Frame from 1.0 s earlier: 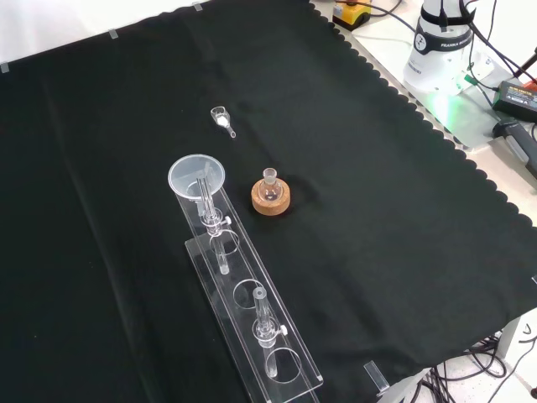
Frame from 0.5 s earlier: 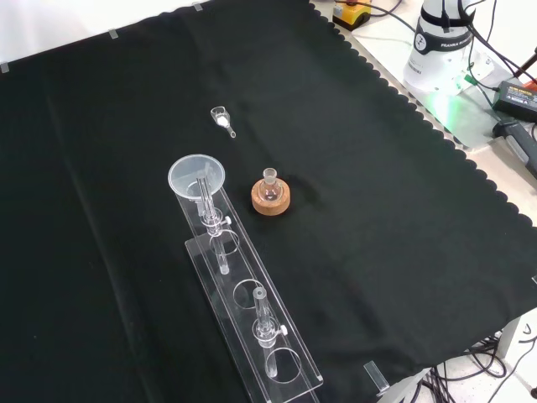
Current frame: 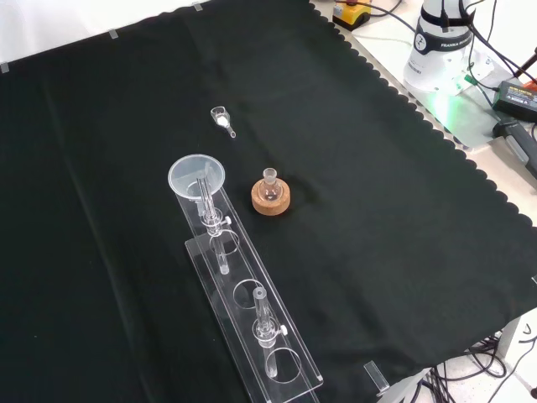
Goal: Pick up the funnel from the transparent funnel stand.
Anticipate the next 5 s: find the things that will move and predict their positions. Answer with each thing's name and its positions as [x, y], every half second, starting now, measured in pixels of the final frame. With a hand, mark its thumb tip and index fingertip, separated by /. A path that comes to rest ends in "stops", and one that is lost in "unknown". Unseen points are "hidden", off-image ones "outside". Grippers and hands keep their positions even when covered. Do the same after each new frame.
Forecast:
five-fingered robot hand: outside outside outside outside outside [222, 126]/[128, 106] [226, 144]/[136, 126] [230, 161]/[143, 146] [233, 177]/[148, 164] [229, 186]/[147, 171] [225, 194]/[145, 179]

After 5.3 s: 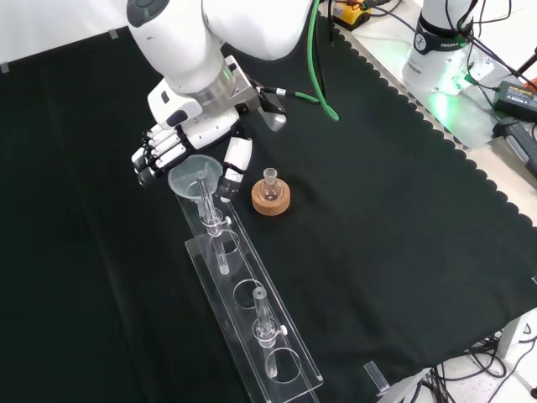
translucent plastic funnel: [196, 180] [196, 180] [196, 180] [196, 180] [197, 180] [199, 180] [199, 179] [193, 163] [186, 118] [187, 55] [187, 17]
glass tube with white stopcock: [213, 223] [213, 223] [213, 223] [213, 223] [213, 223] [214, 224] [215, 226] [208, 225] [200, 223] stops
five-fingered robot hand: [222, 199]/[144, 184] [222, 202]/[143, 185] [224, 207]/[146, 188] [226, 209]/[146, 189] [224, 207]/[147, 186] [220, 207]/[150, 186] [219, 209]/[153, 187] [213, 192]/[149, 167] [206, 142]/[143, 119] [208, 69]/[147, 55] [209, 25]/[149, 17]

